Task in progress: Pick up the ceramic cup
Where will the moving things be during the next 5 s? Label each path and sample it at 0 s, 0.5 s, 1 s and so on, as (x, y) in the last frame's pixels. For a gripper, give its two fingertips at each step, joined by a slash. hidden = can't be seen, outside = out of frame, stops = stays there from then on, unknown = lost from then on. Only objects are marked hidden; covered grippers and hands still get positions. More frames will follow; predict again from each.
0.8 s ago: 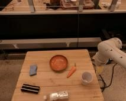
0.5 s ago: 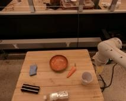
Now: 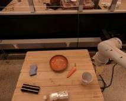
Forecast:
robot's right gripper: (97, 73)/(93, 59) (97, 73)/(93, 59) (97, 73)/(93, 59) (97, 74)/(93, 60) (95, 77)/(91, 62) (94, 79)/(88, 65) (93, 80)/(87, 66) (93, 80)/(87, 66) (93, 80)/(86, 66) (90, 80)/(83, 67) (88, 80)/(81, 67)

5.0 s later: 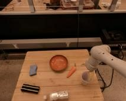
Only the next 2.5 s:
robot's right gripper: (88, 80)/(81, 67) (86, 79)/(79, 66) (86, 80)/(79, 67) (85, 80)/(79, 69) (82, 76)/(80, 72) (82, 72)/(81, 71)

